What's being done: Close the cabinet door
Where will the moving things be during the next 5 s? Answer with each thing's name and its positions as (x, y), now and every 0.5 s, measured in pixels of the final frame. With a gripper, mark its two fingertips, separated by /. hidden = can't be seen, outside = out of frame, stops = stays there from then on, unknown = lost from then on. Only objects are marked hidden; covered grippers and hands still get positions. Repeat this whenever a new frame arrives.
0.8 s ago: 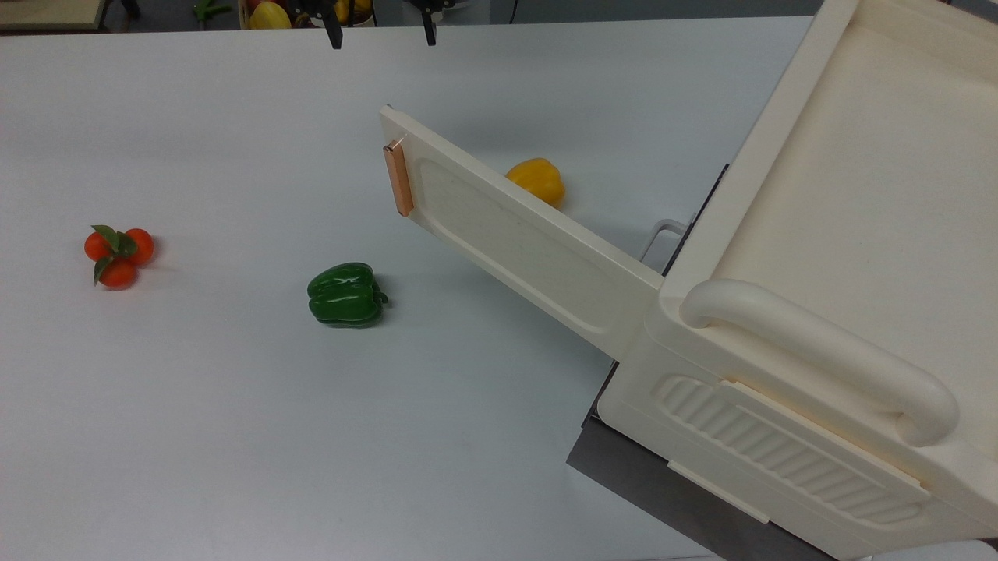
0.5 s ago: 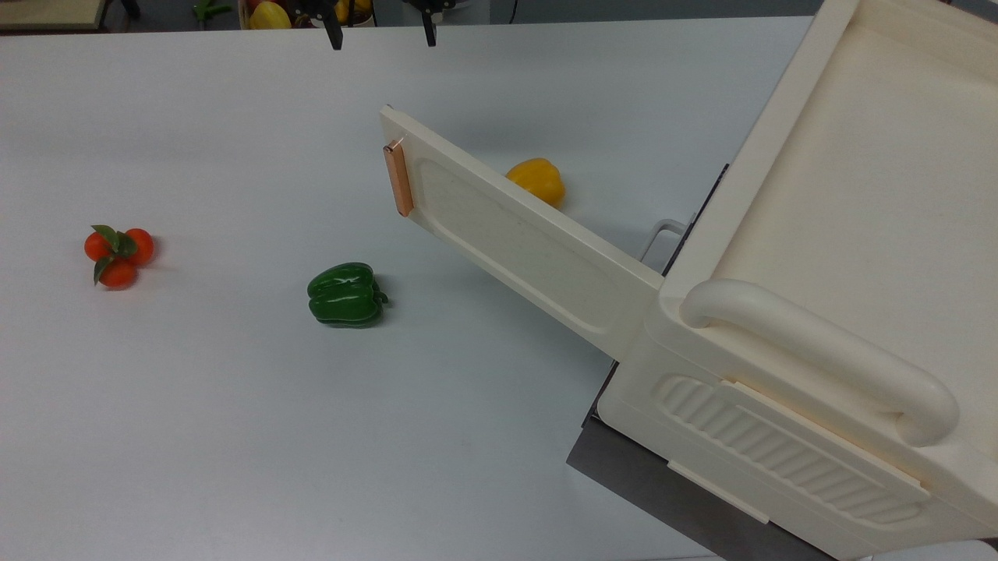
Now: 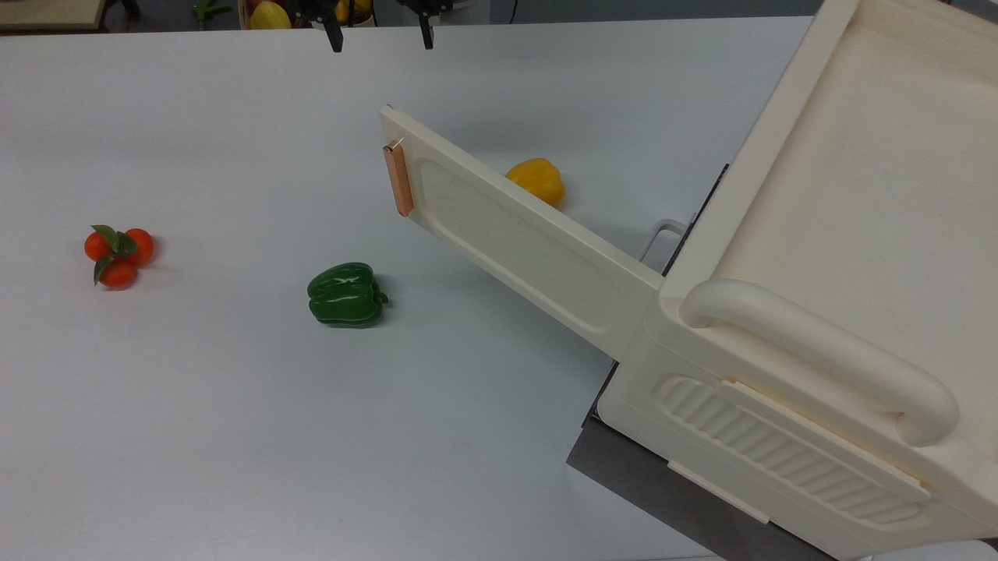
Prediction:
cream cabinet door with copper handle: (518, 238) (518, 238) (518, 238) (518, 238) (518, 238) (519, 238) (530, 229) (563, 211) (608, 198) (662, 195) (707, 201)
gripper: (347, 50)/(431, 46) (376, 59)/(406, 57) (362, 85)/(363, 85) (302, 132)/(302, 132) (292, 204)/(293, 204) (362, 237)/(362, 237) (401, 234)/(401, 234) (465, 221)/(465, 221) (544, 207)/(545, 207) (625, 187)/(626, 186) (733, 173)/(733, 173)

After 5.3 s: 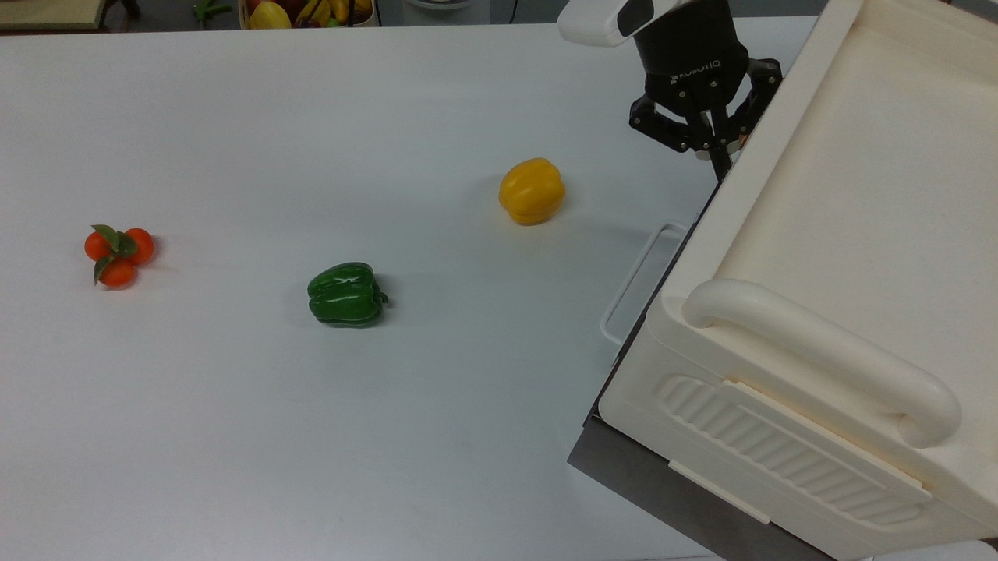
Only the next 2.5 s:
gripper: (733, 175)/(734, 175) (669, 150)/(670, 150) (524, 42)/(584, 37) outside outside outside

